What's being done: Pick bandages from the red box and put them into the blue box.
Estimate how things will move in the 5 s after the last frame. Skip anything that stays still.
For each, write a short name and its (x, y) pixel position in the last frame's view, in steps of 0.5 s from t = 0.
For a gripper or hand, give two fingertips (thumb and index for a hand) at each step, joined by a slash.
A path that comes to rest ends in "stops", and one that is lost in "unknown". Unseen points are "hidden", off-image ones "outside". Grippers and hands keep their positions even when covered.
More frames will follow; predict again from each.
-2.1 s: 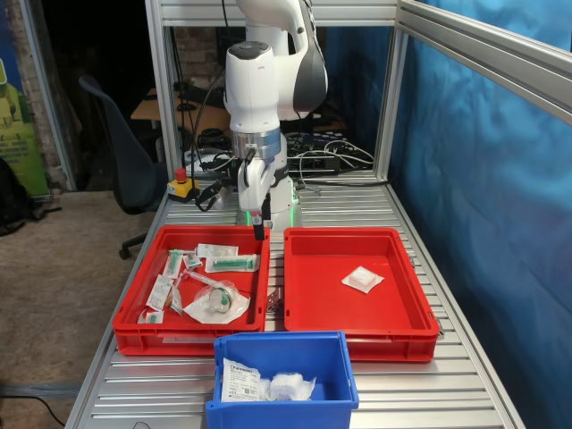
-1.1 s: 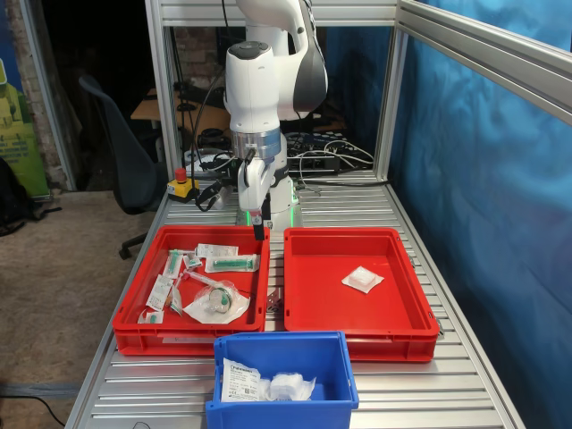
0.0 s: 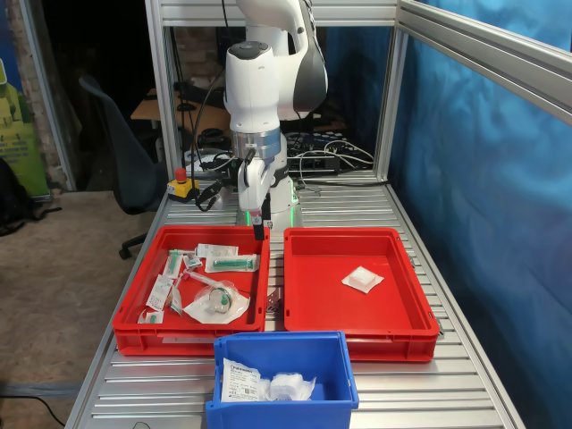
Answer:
gripper: (265, 213)/(258, 232) (267, 213)/(261, 232) (293, 212)/(294, 231) (332, 210)/(341, 228) (345, 220)/(354, 239) (344, 231)/(351, 250) (345, 239)/(352, 259) (349, 253)/(357, 275) (354, 262)/(363, 284) (359, 262)/(369, 284) (361, 262)/(372, 284)

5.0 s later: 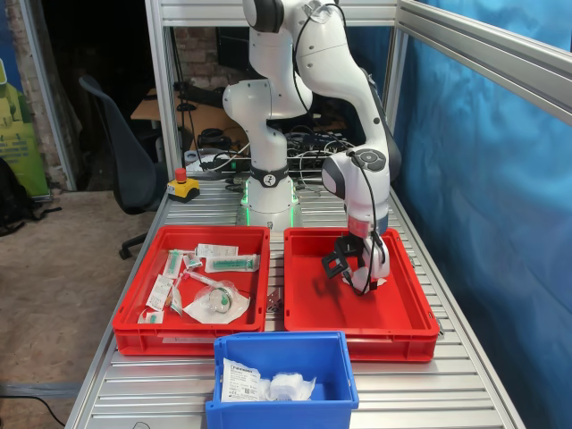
white wrapped bandage packet: (365, 280) (365, 279) (366, 279) (365, 278) (365, 277) (357, 260) (346, 237) (325, 230) (302, 260) (277, 299) (256, 322)
gripper: (361, 262)/(372, 284) (361, 262)/(372, 284) (363, 265)/(371, 281) (365, 269)/(369, 277) (367, 271)/(368, 274) (356, 253)/(357, 256) (348, 231)/(349, 234) (326, 219)/(326, 222) (304, 259)/(303, 262) (287, 300)/(285, 304) (254, 313)/(252, 317)

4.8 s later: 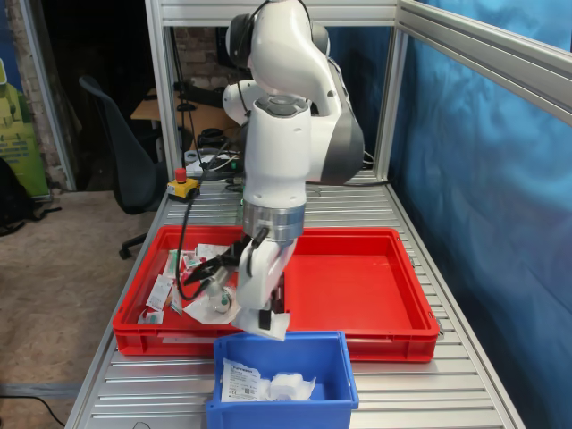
white wrapped bandage packet: (262, 323) (246, 321) (243, 322) (243, 322) (265, 390) (277, 393) stops
human hand on the left: outside outside outside outside outside outside outside (34, 141)/(25, 152) (43, 138)/(34, 148) (50, 133)/(41, 141) (50, 125)/(41, 133)
human hand on the right: outside outside outside outside outside outside (85, 49)/(88, 57) (142, 68)/(144, 77) (164, 79)/(165, 87) (178, 88)/(179, 96) (197, 99)/(199, 107)
gripper: (266, 314)/(265, 317) (248, 312)/(245, 315) (246, 311)/(244, 315) (247, 311)/(244, 315) (253, 308)/(247, 318) (257, 304)/(244, 323) (269, 300)/(255, 327) (308, 283)/(301, 308) (323, 254)/(321, 275) (293, 231)/(290, 253) (270, 213)/(263, 234)

